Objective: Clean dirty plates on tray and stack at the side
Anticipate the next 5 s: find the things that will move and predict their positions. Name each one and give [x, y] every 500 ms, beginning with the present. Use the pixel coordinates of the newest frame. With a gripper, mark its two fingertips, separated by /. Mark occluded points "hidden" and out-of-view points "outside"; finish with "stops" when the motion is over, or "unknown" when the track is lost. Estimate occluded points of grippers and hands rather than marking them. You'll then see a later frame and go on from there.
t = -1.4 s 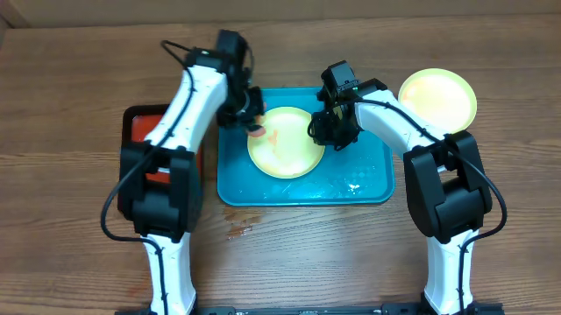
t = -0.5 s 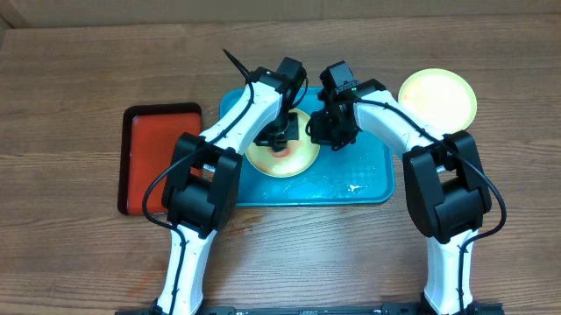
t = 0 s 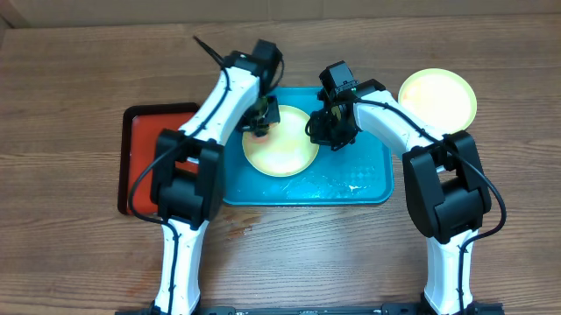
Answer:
yellow plate: [280, 140] [283, 141] [285, 141] [282, 125] [288, 104] [324, 96] [401, 82] [443, 90] [437, 102] stops
pink and green sponge: [260, 130] [239, 125] [217, 119] [172, 116] [160, 119] [160, 119] [160, 119] [160, 120] [162, 125] [163, 154] [160, 157]
robot's left gripper: [260, 129]/[260, 129] [270, 132]/[271, 132] [231, 131]/[231, 131] [164, 113]/[164, 113] [157, 118]/[157, 118] [157, 118]/[157, 118] [157, 118]/[158, 118] [158, 119]/[158, 119] [160, 126]/[160, 125] [161, 154]/[165, 151] [153, 147]/[178, 131]
robot's right gripper: [319, 142]/[319, 142] [319, 141]/[319, 141] [319, 141]/[319, 141] [319, 110]/[319, 110] [303, 81]/[303, 81] [325, 81]/[325, 81] [441, 90]/[441, 90] [478, 109]/[478, 109] [445, 93]/[473, 113] [363, 98]/[394, 110] [341, 86]/[378, 88]

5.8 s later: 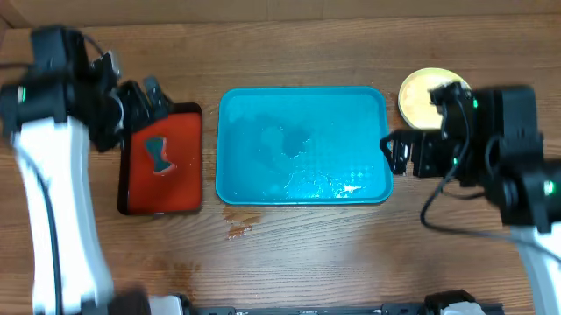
robot's left gripper: [131, 133]/[172, 109] [143, 195]/[180, 168] [150, 210]/[184, 180] [154, 212]/[188, 181] [160, 216]/[193, 186] [163, 220]/[196, 190] [164, 221]/[196, 190] [164, 221]/[196, 190] [164, 221]/[196, 190] [163, 221]/[196, 190] [180, 182]/[218, 169]
robot's right gripper: [384, 146]/[431, 146] [393, 148]/[440, 150] [384, 146]/[429, 150] [380, 157]/[425, 163] [391, 175]/[434, 174] [404, 176]/[447, 173] [409, 174]/[451, 172] stops

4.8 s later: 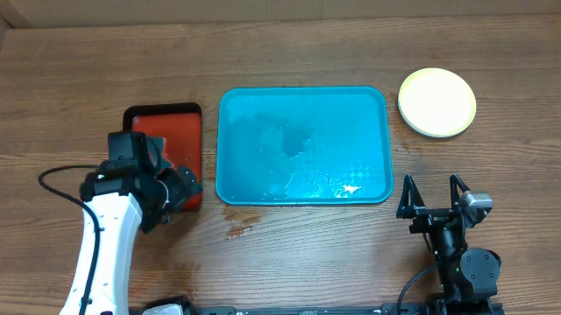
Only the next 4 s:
robot's left gripper: [163, 214]/[197, 186] [190, 182]/[231, 184] [178, 186]/[221, 189] [162, 184]/[207, 185] stops

